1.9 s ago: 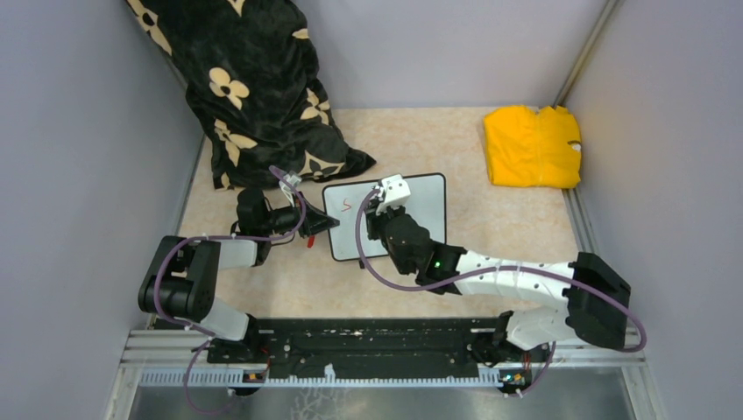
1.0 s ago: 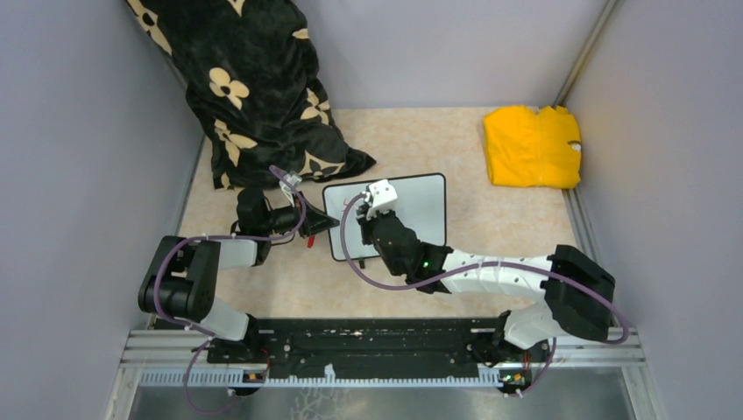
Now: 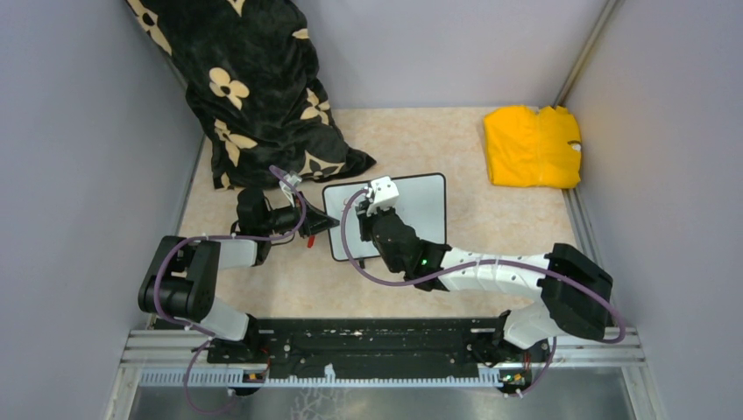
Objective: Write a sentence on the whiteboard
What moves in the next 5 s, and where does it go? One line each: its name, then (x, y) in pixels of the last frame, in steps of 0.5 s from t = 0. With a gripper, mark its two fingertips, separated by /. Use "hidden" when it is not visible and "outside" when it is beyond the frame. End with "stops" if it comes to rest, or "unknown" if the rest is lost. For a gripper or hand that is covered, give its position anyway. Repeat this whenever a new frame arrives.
robot's right gripper: (358, 206)/(362, 205) (358, 211)/(362, 210) (358, 212)/(362, 211) (359, 209)/(362, 208) (362, 204)/(366, 203) (366, 206)/(369, 205) (367, 211)/(370, 210) (368, 210)/(371, 208) (369, 206)/(372, 204) (374, 200)/(378, 199) (376, 205)/(379, 204)

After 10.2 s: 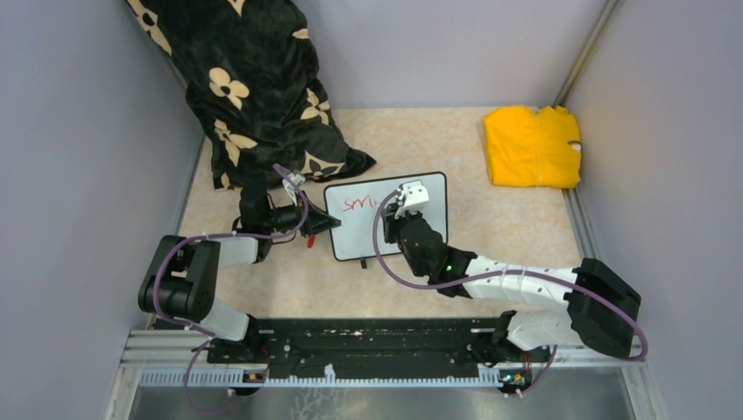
robot's right gripper: (383, 208)/(387, 207) (386, 207)/(390, 206) (390, 198)/(393, 198) (388, 196)/(391, 196) (388, 193)/(392, 193) (388, 195)/(392, 194) (391, 203)/(394, 202) (393, 209)/(396, 208) (396, 208)/(399, 207) stops

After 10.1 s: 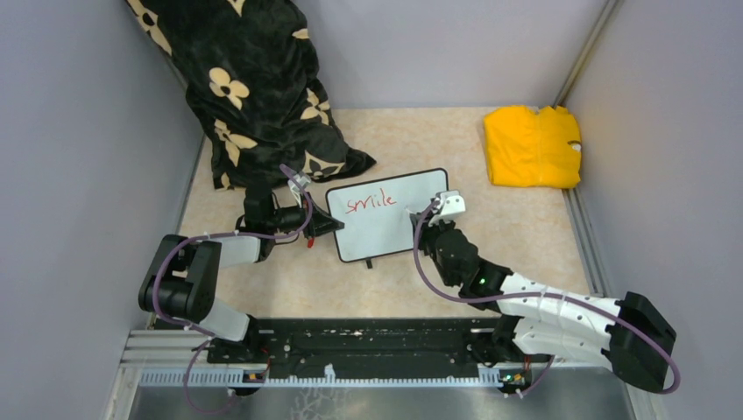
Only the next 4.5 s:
red-ink marker: (417, 219) (414, 215) (412, 211) (410, 210) (409, 216) (395, 216) (371, 246) (367, 250) (365, 242) (365, 243)
robot's right gripper: (413, 213)/(417, 213) (411, 210)/(415, 209) (410, 204)/(413, 204) (408, 205)/(411, 204) (406, 210)/(410, 209) (392, 208)/(396, 207) (370, 232)/(373, 230) (364, 235)/(367, 234) stops

